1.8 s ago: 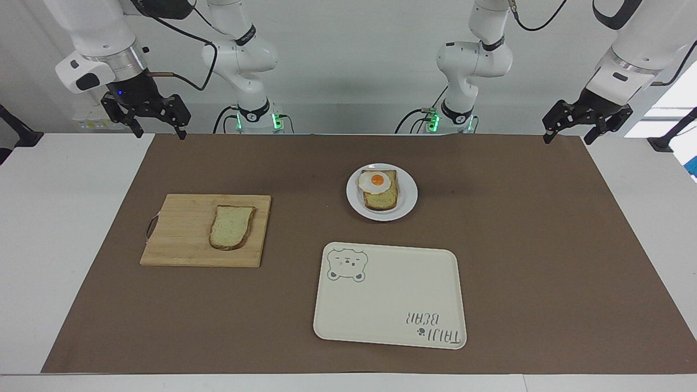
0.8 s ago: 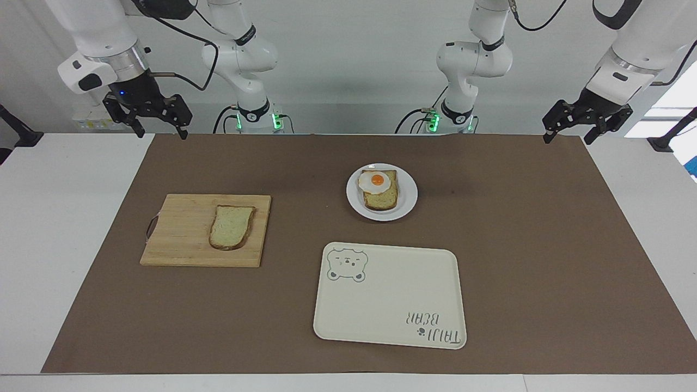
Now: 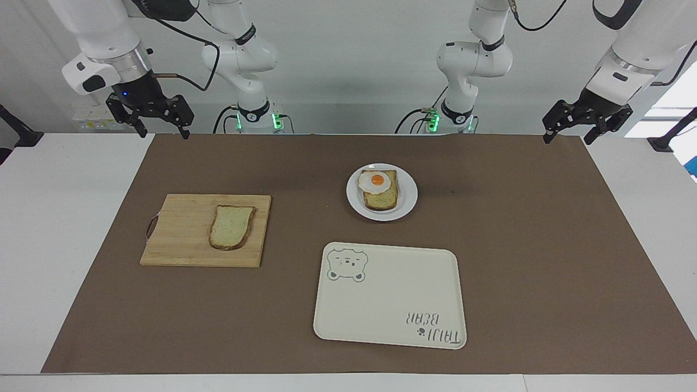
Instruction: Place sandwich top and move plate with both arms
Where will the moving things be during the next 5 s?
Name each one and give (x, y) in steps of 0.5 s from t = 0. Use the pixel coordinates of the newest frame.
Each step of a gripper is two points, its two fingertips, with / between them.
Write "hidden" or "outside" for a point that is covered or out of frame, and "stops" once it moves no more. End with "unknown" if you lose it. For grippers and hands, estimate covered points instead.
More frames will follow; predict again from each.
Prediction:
robot's right gripper: (148, 137)/(187, 138) (161, 165)/(198, 163) (167, 176)/(203, 175) (168, 179)/(204, 178) (180, 194)/(214, 192) (197, 201)/(227, 199) (199, 204)/(228, 203) (192, 218)/(219, 217) (203, 222)/(229, 221) (207, 226)/(230, 225) (215, 227)/(224, 227)

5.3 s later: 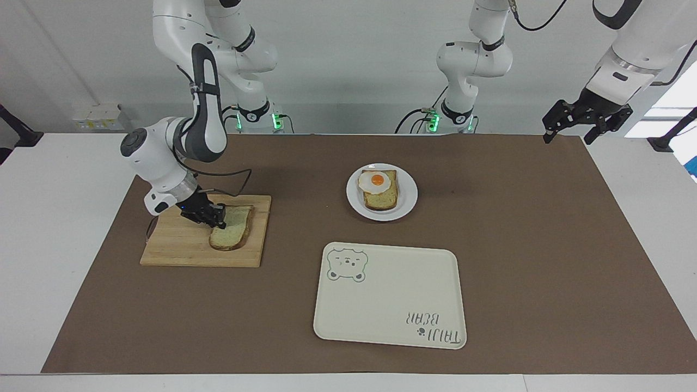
plain bread slice: (231, 226) (232, 226) (250, 201) (268, 193) (300, 188) (346, 180) (380, 178) (380, 183) stops
robot's left gripper: (549, 140)/(586, 141) (549, 140)/(586, 140) (549, 140)/(587, 140) (549, 140)/(587, 140) (549, 140)/(587, 140) (549, 140)/(587, 140) (549, 140)/(586, 140) (549, 140)/(586, 140) (540, 142)/(576, 144) (484, 171)/(509, 179) (444, 178)/(461, 191)
robot's right gripper: (215, 227)/(223, 227) (219, 225)/(222, 225) (227, 199)/(230, 198) (277, 189)/(281, 188) (325, 184)/(329, 183) (345, 177)/(348, 176) (366, 175)/(370, 175) (365, 184)/(368, 183) (340, 193)/(361, 191) (280, 192)/(311, 191) (247, 169)/(279, 169)

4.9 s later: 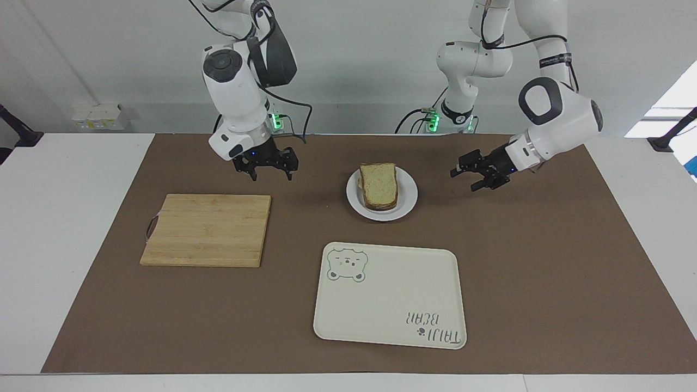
plain bread slice: (379, 185) (379, 185) (379, 185) (378, 185) (390, 197) (395, 207) (394, 236) (384, 258) (381, 270) (383, 275) (383, 275)
white round plate: (382, 193) (382, 193) (382, 193) (382, 193) (395, 204) (400, 216) (399, 243) (389, 267) (386, 279) stops
bread slice with fried egg: (380, 189) (380, 189) (380, 189) (379, 189) (391, 201) (396, 211) (395, 239) (385, 262) (382, 273) stops
robot's left gripper: (452, 176)/(471, 189) (421, 180)/(436, 191) (404, 188)/(409, 192) (403, 190)/(404, 191) (415, 199)/(416, 199) (425, 216)/(425, 216) (424, 235)/(424, 235) (415, 256)/(416, 257) (411, 269)/(413, 269) (419, 267)/(433, 274) (461, 245)/(488, 250)
robot's right gripper: (256, 178)/(288, 178) (214, 155)/(248, 156) (162, 147)/(197, 147) (138, 134)/(177, 136) (138, 136)/(178, 138) (138, 135)/(178, 137) (149, 134)/(189, 136) (154, 134)/(194, 136) (147, 134)/(187, 135) stops

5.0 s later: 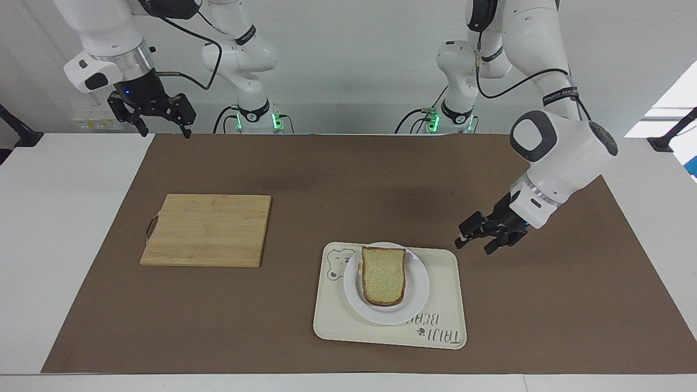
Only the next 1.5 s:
robot's left gripper: (461, 245)/(488, 250) (514, 204)/(550, 206) (506, 176)/(543, 178) (525, 164)/(563, 166)

